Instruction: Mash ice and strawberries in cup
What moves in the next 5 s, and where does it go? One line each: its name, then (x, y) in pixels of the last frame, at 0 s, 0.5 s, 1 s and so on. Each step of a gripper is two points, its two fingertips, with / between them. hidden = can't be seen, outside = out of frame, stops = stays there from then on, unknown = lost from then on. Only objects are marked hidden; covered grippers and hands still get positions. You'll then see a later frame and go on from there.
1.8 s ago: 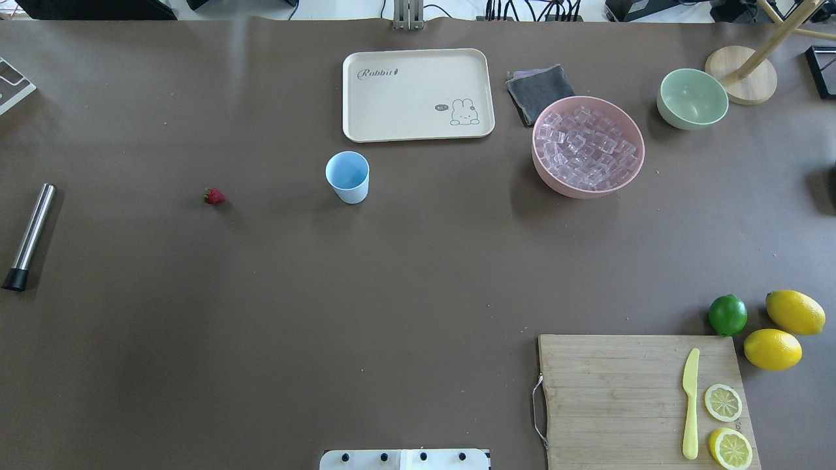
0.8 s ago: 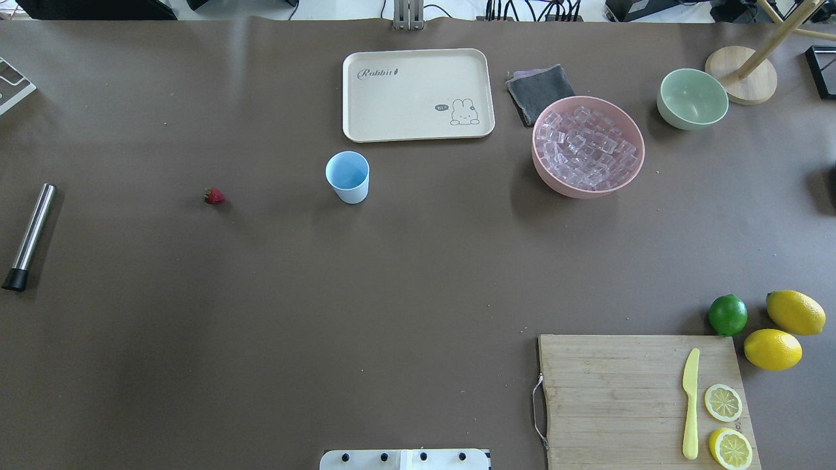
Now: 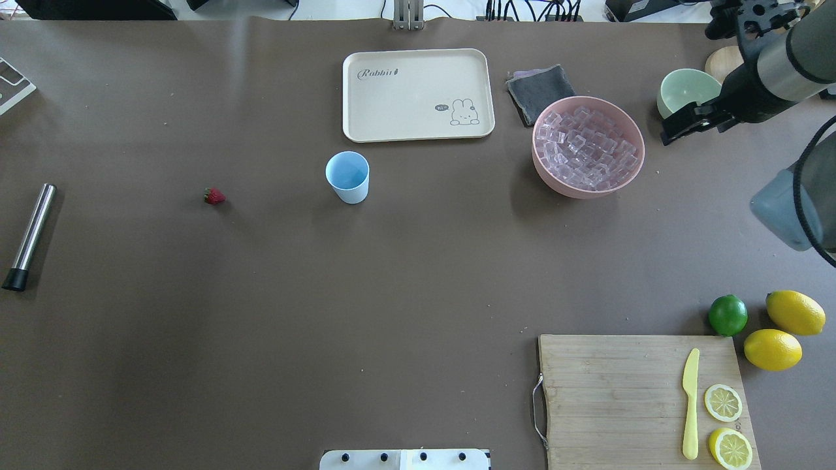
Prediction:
clear ice cube: (568, 157) (568, 157) (568, 157) (568, 157) (568, 157) (570, 153) (568, 134) (508, 129) (409, 141) hidden hidden
robot's right gripper: (663, 140)/(714, 127) (589, 153)/(633, 136) (582, 143)/(618, 120) (570, 144)/(601, 118) (564, 153)/(592, 128) (568, 145)/(579, 135) (570, 134)/(580, 127) (521, 107)/(534, 104) (402, 133)/(417, 133) (349, 147)/(364, 148) (340, 149)/(357, 152)

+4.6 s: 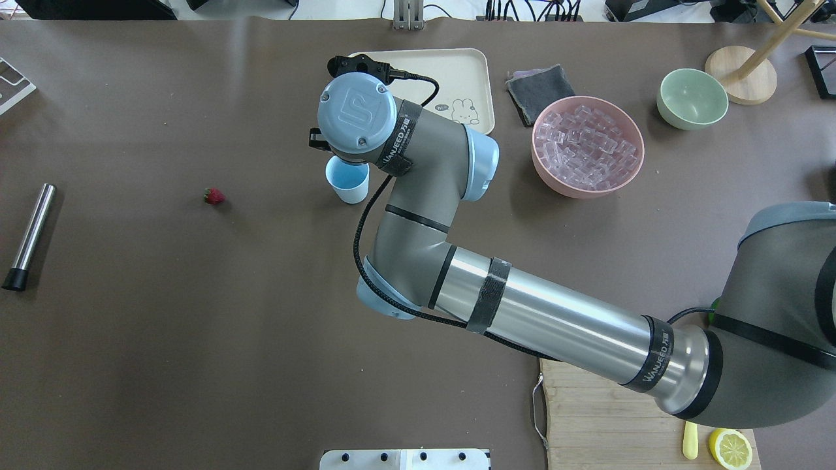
robot's right gripper: (347, 148)/(362, 149) (338, 150)/(358, 152) (350, 142)/(401, 146) (477, 136)/(525, 138) (565, 131)/(612, 141) (575, 125)/(620, 141) (565, 135)/(603, 151) (563, 154)/(590, 166) (564, 162)/(590, 173) (564, 165)/(584, 174) (558, 166)/(571, 172)

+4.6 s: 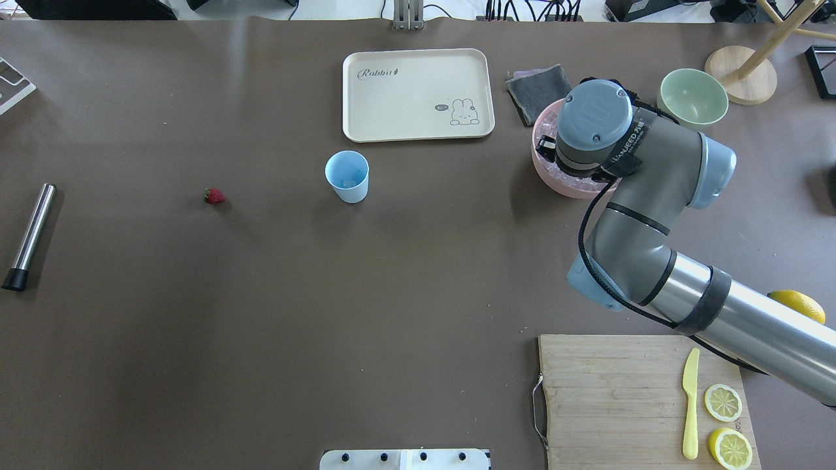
clear ice cube: hidden hidden hidden (575, 142) hidden hidden hidden hidden hidden (350, 180) (350, 180)
robot's right gripper: (563, 166)/(581, 174) (558, 163)/(570, 169) (565, 139)/(579, 144) (470, 126)/(484, 132) (353, 115)/(367, 123) (327, 138)/(341, 145) (333, 147)/(347, 153) (331, 140)/(363, 152) (384, 117)/(435, 128) (490, 111)/(541, 110) (547, 114)/(596, 108)

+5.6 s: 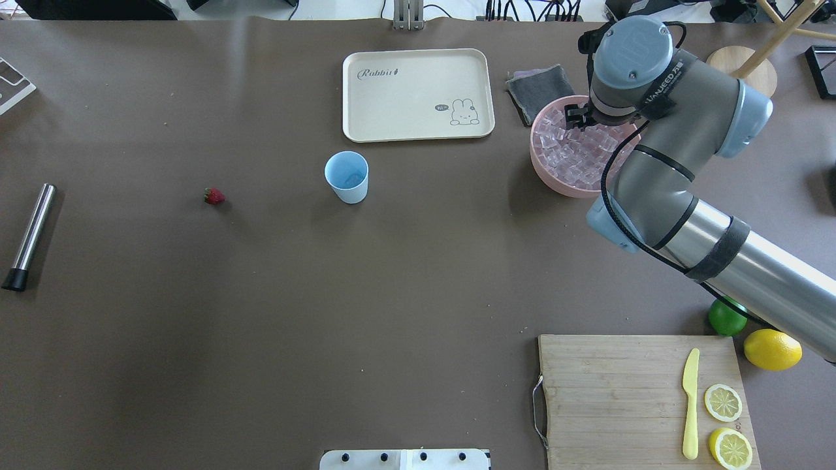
clear ice cube: (581, 163) (581, 163) (581, 163) (581, 163) (581, 163) (580, 163) (578, 154) (547, 130) (475, 127) hidden hidden
robot's right gripper: (583, 126)/(627, 118) (593, 135)/(631, 116) (597, 142)/(626, 114) (598, 149)/(622, 123) (602, 148)/(618, 131) (602, 146)/(614, 134) (599, 137)/(611, 127) (563, 117)/(577, 109) (436, 124)/(452, 123) (346, 141)/(362, 143) (333, 159)/(349, 161)

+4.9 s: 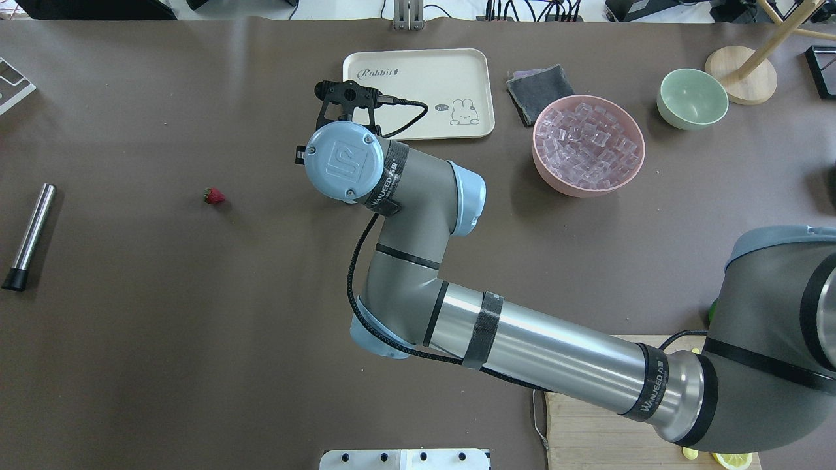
robot's left gripper: outside outside outside outside outside outside outside outside/(7, 161) (90, 168)/(138, 168) (178, 181)/(222, 185) (199, 193)/(240, 200)
robot's right gripper: (334, 158)/(349, 160) (334, 158)/(349, 160) (333, 156)/(353, 159) (330, 155)/(355, 158) (336, 148)/(384, 152) (465, 142)/(510, 140) (632, 129)/(675, 121) (798, 142)/outside outside outside outside

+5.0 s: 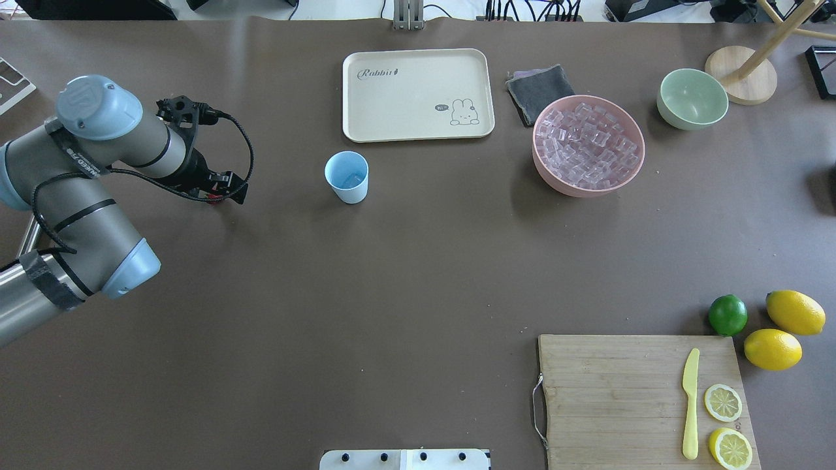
red strawberry: (214, 197) hidden hidden hidden hidden hidden hidden (345, 174) stops
robot's left gripper: (199, 194)/(241, 201) (199, 199)/(238, 206) (205, 200)/(228, 205) (213, 184)/(230, 187) (267, 145)/(285, 147) (313, 156)/(331, 155) (342, 165)/(360, 163) (326, 165)/(361, 161) (265, 160)/(311, 153) (125, 162)/(172, 161) (6, 179)/(57, 179)

